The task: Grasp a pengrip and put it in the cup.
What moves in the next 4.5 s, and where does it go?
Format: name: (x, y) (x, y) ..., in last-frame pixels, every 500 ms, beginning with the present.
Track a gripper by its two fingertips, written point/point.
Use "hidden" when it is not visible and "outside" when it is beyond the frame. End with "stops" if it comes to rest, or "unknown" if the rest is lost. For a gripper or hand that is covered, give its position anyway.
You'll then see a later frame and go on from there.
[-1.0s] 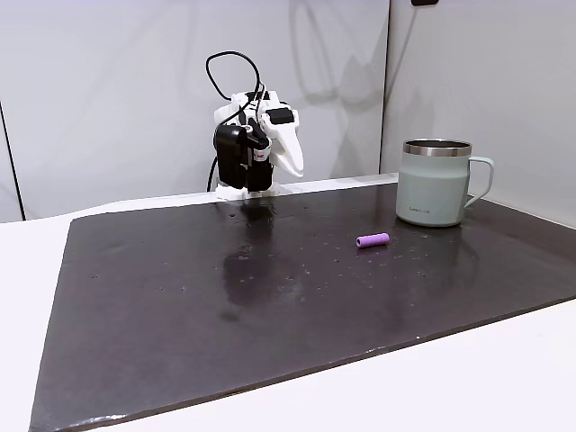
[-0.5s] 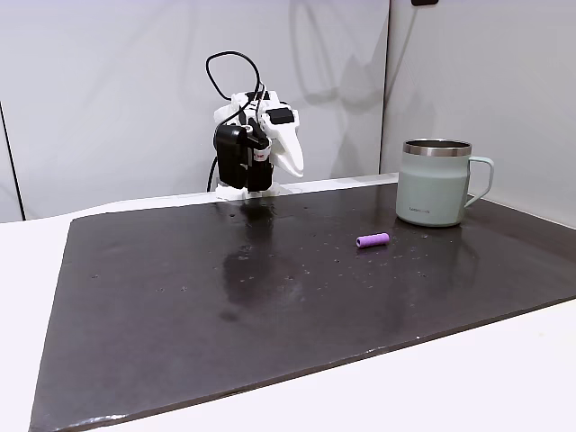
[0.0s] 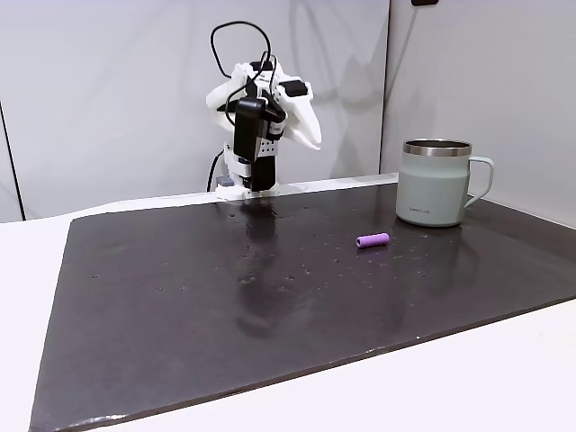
purple pen grip: (373, 240) (373, 240) (373, 240) (373, 240) (372, 240) (371, 238) (368, 224) (366, 148) (384, 106) (414, 107)
white robot gripper: (320, 149)/(316, 149) (344, 114)/(339, 114) (359, 153)/(351, 150) (374, 191)/(362, 186) (385, 224)/(371, 217) (377, 238)/(368, 230) (369, 230)/(364, 222) (368, 151)/(362, 147) (387, 107)/(380, 106) (418, 108)/(410, 106)

